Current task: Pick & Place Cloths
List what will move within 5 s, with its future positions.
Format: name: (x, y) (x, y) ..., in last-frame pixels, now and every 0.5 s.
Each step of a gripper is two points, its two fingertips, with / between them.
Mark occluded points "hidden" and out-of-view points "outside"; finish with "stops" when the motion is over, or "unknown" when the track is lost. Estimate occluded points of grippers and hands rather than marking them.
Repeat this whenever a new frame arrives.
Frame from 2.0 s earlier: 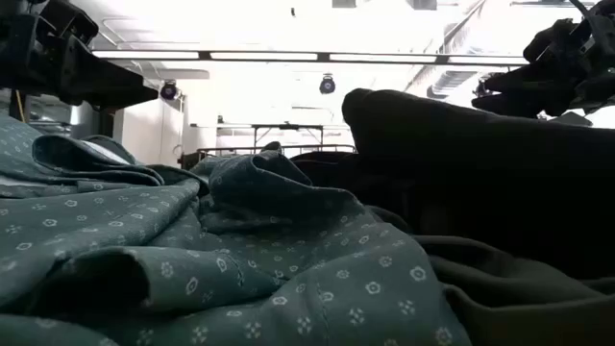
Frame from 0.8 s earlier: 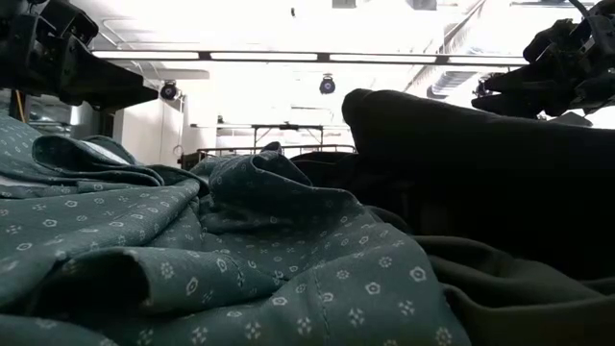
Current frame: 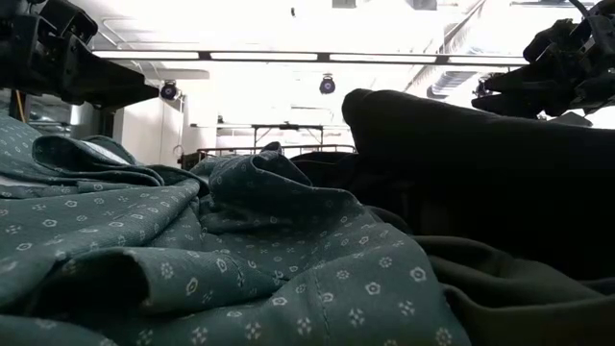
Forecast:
robot's right gripper: (485, 88)/(474, 104) (488, 46)/(475, 70) (481, 8)/(469, 36) (465, 1)/(453, 35) (512, 90)/(480, 114) (497, 41)/(470, 76) outside/(459, 42) (455, 61)/(481, 96) (445, 63)/(469, 97) (440, 70)/(483, 120) (425, 164)/(491, 192)

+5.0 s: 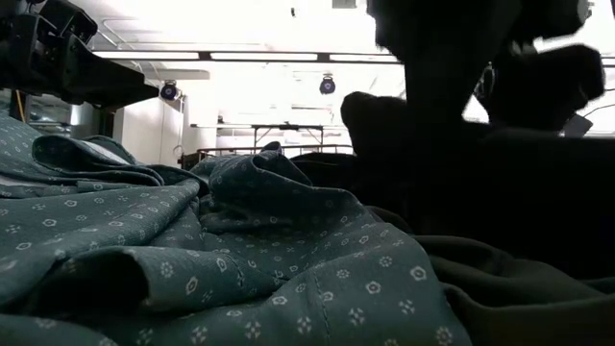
black cloth: (498, 183) (514, 173) (467, 103) (419, 34) (417, 23) (460, 52) (473, 93) (447, 132) (442, 147) (442, 152) (441, 161)
robot's right gripper: (425, 164)/(491, 192) (502, 170)/(526, 176) (460, 12)/(464, 17) outside outside (456, 8)/(459, 9) (460, 68)/(462, 67) (447, 122)/(449, 122) (451, 133)/(453, 132) (449, 133)/(459, 130) (448, 103)/(470, 101)

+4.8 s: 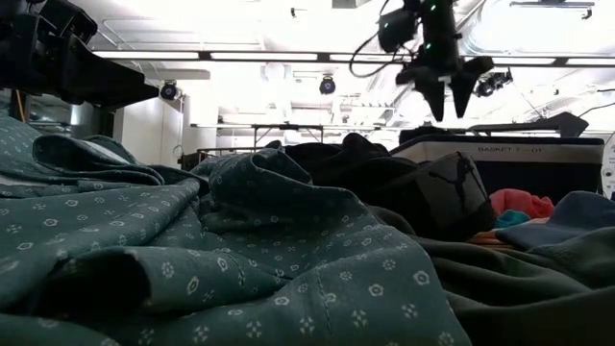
red cloth with tag: (520, 207) (520, 207) (520, 207) (520, 207) (520, 207) (520, 207) (521, 207) (507, 174) (414, 76) (339, 38) (283, 24)
robot's left gripper: (158, 91)/(144, 78) (158, 91)/(144, 78) (157, 92)/(143, 81) (158, 91)/(143, 78) (158, 92)/(144, 79) (158, 92)/(144, 80) (158, 93)/(143, 80) (157, 90)/(141, 76) (155, 43)/(133, 21) (184, 26)/(167, 6) outside
robot's right gripper: (447, 121)/(466, 116) (431, 67)/(452, 73) (422, 23)/(438, 34) (445, 64)/(463, 70) (497, 159)/(535, 161) (527, 199)/(560, 197) (538, 209)/(551, 209) (530, 173)/(530, 173) (433, 63)/(433, 63) (345, 19)/(345, 19) (296, 27)/(296, 27)

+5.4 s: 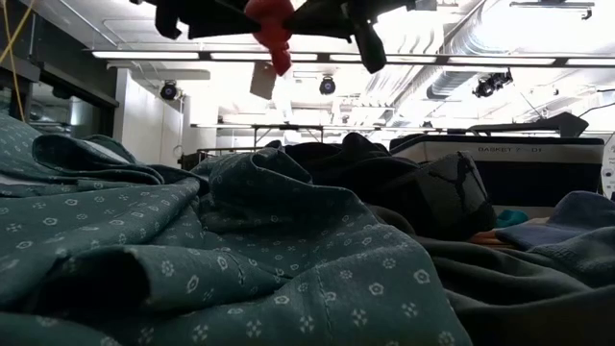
red cloth with tag: (271, 26) (268, 35) (265, 44) (232, 88) (194, 138) (173, 164) hidden hidden hidden hidden hidden
robot's left gripper: (267, 7)/(262, 22) (273, 10)/(271, 15) (270, 21)/(269, 21) (231, 74)/(231, 75) (195, 135)/(196, 136) (169, 162)/(170, 162) (166, 175)/(174, 176) (165, 163)/(178, 163) (189, 116)/(196, 108) (201, 97)/(205, 87) (202, 94)/(206, 84)
robot's right gripper: (289, 26)/(289, 27) (290, 34)/(290, 34) (295, 31)/(298, 36) (314, 26)/(333, 48) (317, 33)/(336, 55) (316, 32)/(336, 55) (318, 36)/(337, 58) (317, 35)/(336, 58) (369, 46)/(389, 71) (416, 115)/(445, 132) (442, 195)/(478, 201)

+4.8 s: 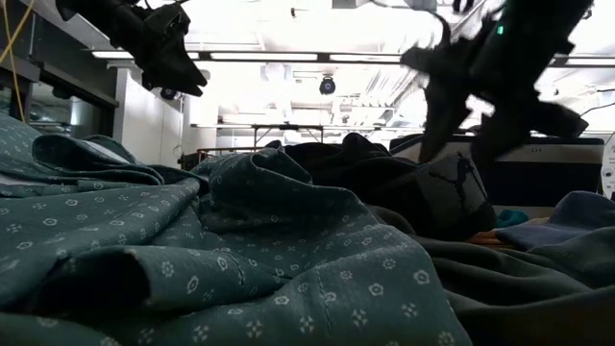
small teal cloth: (505, 222) (503, 223) (498, 223) (439, 171) (338, 95) (280, 53) (266, 41) (270, 44) (272, 42) (274, 43) (262, 69)
robot's left gripper: (202, 94)/(206, 84) (202, 94)/(207, 84) (202, 94)/(207, 84) (204, 91)/(207, 79) (219, 49)/(211, 33) (237, 19)/(219, 13) (262, 22)/(241, 20) (273, 19)/(254, 18) (281, 19)/(264, 19) (276, 29)/(275, 28) (269, 62)/(269, 62)
robot's right gripper: (425, 164)/(458, 175) (455, 223)/(492, 223) (473, 239)/(484, 238) (428, 175)/(428, 176) (340, 76)/(341, 77) (289, 37)/(289, 38) (281, 22)/(281, 23) (280, 23)/(280, 23) (277, 12)/(277, 12) (278, 15)/(279, 16) (301, 3)/(315, 27)

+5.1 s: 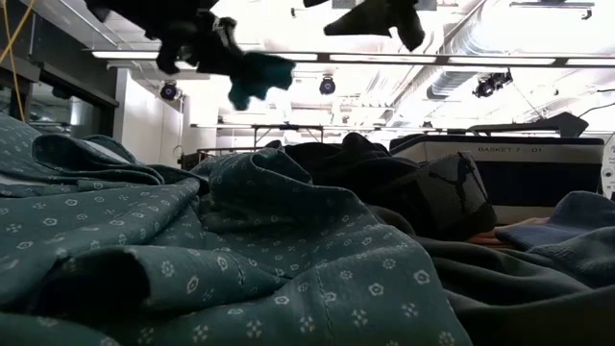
small teal cloth: (259, 76) (190, 114) (171, 151) hidden hidden hidden hidden hidden hidden hidden hidden
slate blue cloth: (569, 223) (569, 223) (569, 223) (569, 223) (569, 223) (569, 223) (569, 223) (566, 225) (562, 228) (450, 123) (307, 45)
robot's left gripper: (259, 76)/(259, 76) (193, 116)/(193, 116) (170, 152)/(170, 152) (159, 177)/(163, 178) (160, 158)/(172, 160) (195, 121)/(200, 115) (215, 102)/(217, 96) (215, 102)/(217, 96) (217, 100)/(219, 94) (233, 72)/(234, 69) (238, 46)/(233, 40)
robot's right gripper: (309, 5)/(327, 31) (316, 14)/(337, 41) (318, 16)/(339, 42) (318, 16)/(339, 43) (321, 14)/(341, 43) (425, 77)/(443, 108) outside/(574, 147) outside outside (452, 92)/(451, 93) (311, 3)/(311, 3)

